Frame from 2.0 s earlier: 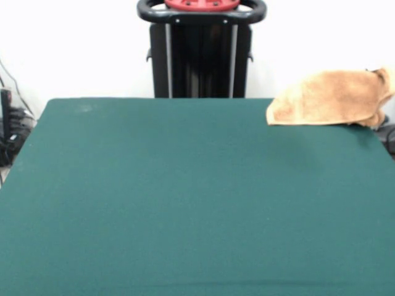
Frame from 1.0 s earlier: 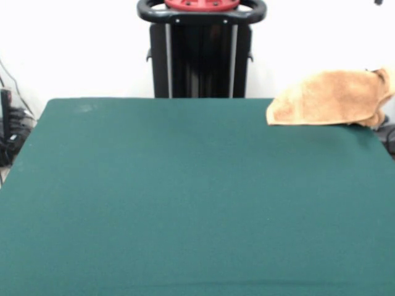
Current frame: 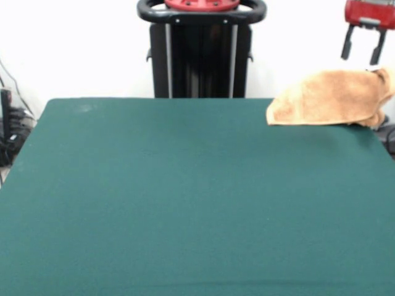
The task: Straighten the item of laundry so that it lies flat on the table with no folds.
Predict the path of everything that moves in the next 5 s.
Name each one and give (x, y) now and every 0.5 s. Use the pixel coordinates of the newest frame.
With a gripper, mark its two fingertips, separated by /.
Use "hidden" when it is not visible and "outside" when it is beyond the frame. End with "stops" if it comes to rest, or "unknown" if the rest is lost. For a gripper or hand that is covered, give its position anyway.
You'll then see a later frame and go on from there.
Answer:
orange towel: (336, 100) (336, 100) (336, 100) (336, 100) (336, 100) (333, 99) (333, 99) (346, 91) (355, 69) (354, 49) (380, 32)
robot gripper: (344, 58)/(373, 64) (357, 61)/(386, 67) (368, 60)/(393, 65) (371, 64)/(394, 69) (369, 73)/(394, 78) (365, 77)/(383, 78) (371, 70)/(382, 72) (382, 40)/(393, 42) outside outside outside

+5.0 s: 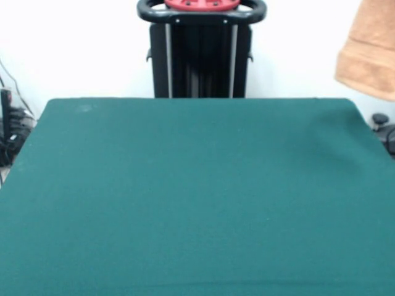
orange towel: (380, 32) (382, 24) (394, 48) (393, 83) (393, 123) (392, 127) (392, 132) (392, 132) (392, 131) (376, 140) (349, 134)

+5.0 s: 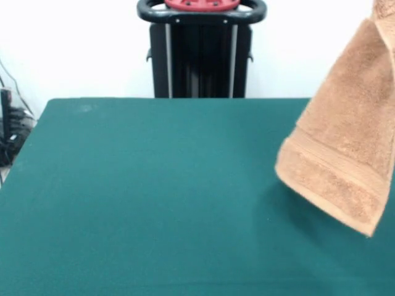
orange towel: (349, 134) (370, 112) (388, 100) (393, 113) (389, 117) (385, 120) (385, 118) (388, 108) (388, 111) (392, 113) (393, 123)

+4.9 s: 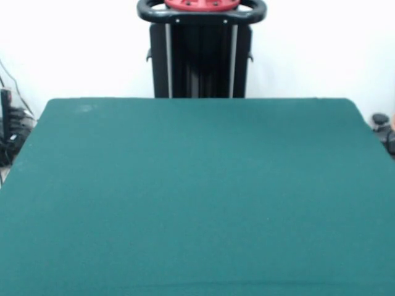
orange towel: (394, 122) (391, 126) (393, 141) (393, 112) (389, 110) (378, 117) (351, 137) (314, 149) (288, 148) (264, 147) (238, 146)
robot gripper: outside outside outside (394, 62)/(394, 65) (360, 60)/(369, 63) (328, 70)/(340, 73) (286, 92)/(297, 95) (237, 108)/(245, 111) (205, 114)/(213, 118) (181, 115)/(188, 119) (158, 112)/(166, 116)

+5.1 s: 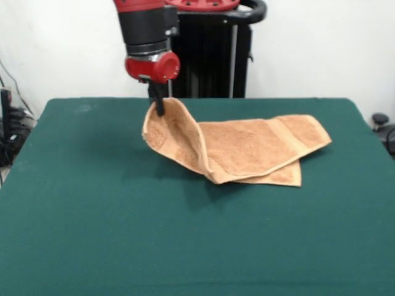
orange towel: (233, 146) (219, 154) (208, 168) stops
robot gripper: (154, 111)/(161, 115) (140, 123)/(152, 126) (129, 145)/(157, 144) (115, 109)/(145, 108) (171, 91)/(207, 91) (231, 123)/(270, 121) (222, 152)/(258, 156) (226, 171)/(261, 178) (231, 195)/(265, 205) (204, 205)/(236, 218) (176, 206)/(202, 221)

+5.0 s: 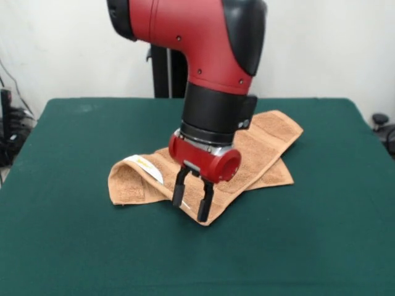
robot gripper: (176, 206)/(202, 221) (168, 212)/(189, 229) (166, 214)/(185, 231) (166, 211)/(187, 227) (168, 206)/(190, 222) (176, 200)/(196, 217) (183, 195)/(203, 211) (193, 196)/(212, 213) (202, 203)/(221, 220) (202, 204)/(219, 219) (203, 207)/(215, 217)

